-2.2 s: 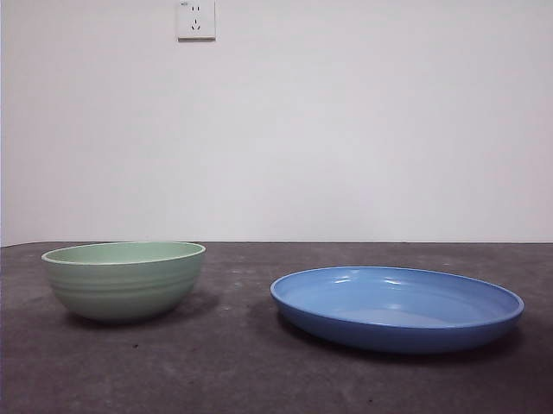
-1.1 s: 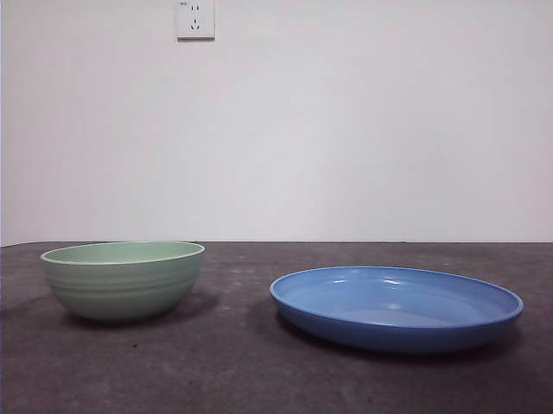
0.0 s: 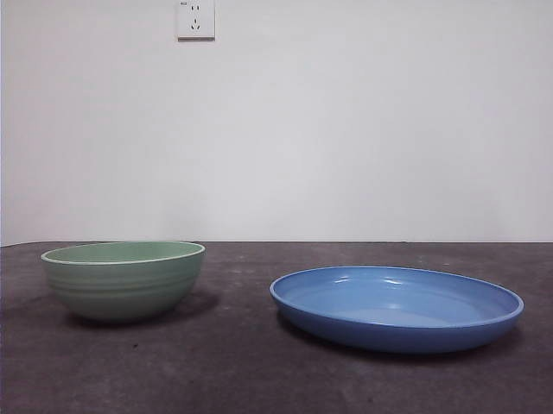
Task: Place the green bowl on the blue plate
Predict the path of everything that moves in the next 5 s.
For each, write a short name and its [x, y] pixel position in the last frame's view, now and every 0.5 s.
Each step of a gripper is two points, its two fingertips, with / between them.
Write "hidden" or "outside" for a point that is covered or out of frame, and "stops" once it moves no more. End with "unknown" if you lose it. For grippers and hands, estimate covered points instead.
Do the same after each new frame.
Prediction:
green bowl: [123, 280] [123, 280] [123, 280] [123, 280] [123, 280] [123, 280] [123, 280] [123, 280] [112, 267] [261, 223] [360, 257]
left gripper: outside outside [61, 14]/[108, 0] [50, 39]/[106, 3] [29, 112]/[103, 53] [19, 218]/[103, 175] [27, 273]/[100, 245] [49, 278]/[85, 268] [36, 254]/[57, 257] [190, 209]/[204, 210] [285, 241]/[297, 242]

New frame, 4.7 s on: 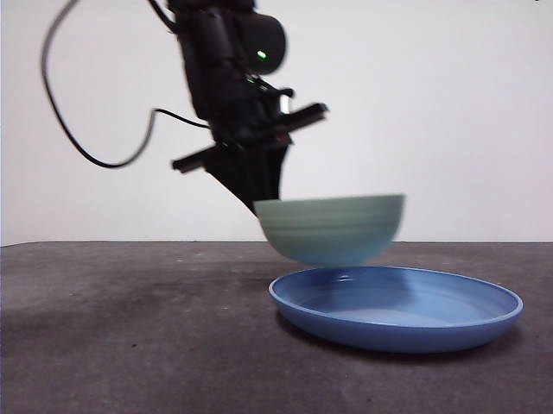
green bowl: [330, 229] [378, 274] [381, 279] stops
left gripper: [260, 219]/[272, 219] [301, 254]/[312, 256] [309, 257]/[327, 259] [279, 163]/[353, 141] outside outside outside outside outside outside outside
right gripper: outside outside outside outside [497, 0]/[538, 5] [500, 0]/[541, 8] [503, 19]/[551, 40] [493, 111]/[551, 142] [481, 199]/[543, 234] [472, 257]/[521, 285] [464, 283]/[498, 297]

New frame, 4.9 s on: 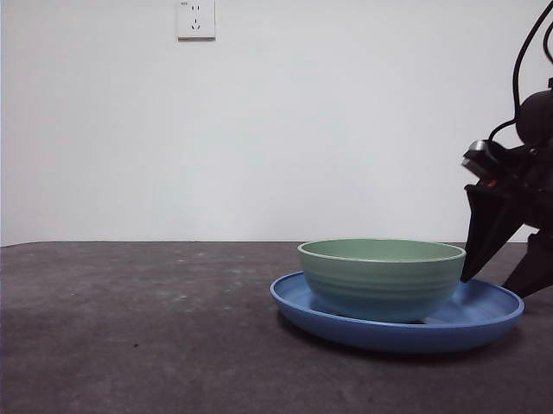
green bowl: [381, 279] [381, 279] [380, 279] [338, 250] [275, 229] [235, 250] [245, 279] stops
blue plate: [397, 309] [397, 309] [395, 309] [351, 279] [285, 259] [244, 281] [256, 309] stops
right gripper: [463, 280]/[499, 297] [470, 294]/[494, 297] [474, 300]/[491, 297] [434, 269]/[448, 265] [375, 248]/[388, 244] [341, 268]/[354, 263] [351, 294]/[364, 289] [344, 223]/[376, 233] [354, 127]/[411, 154] [404, 1]/[489, 48] outside

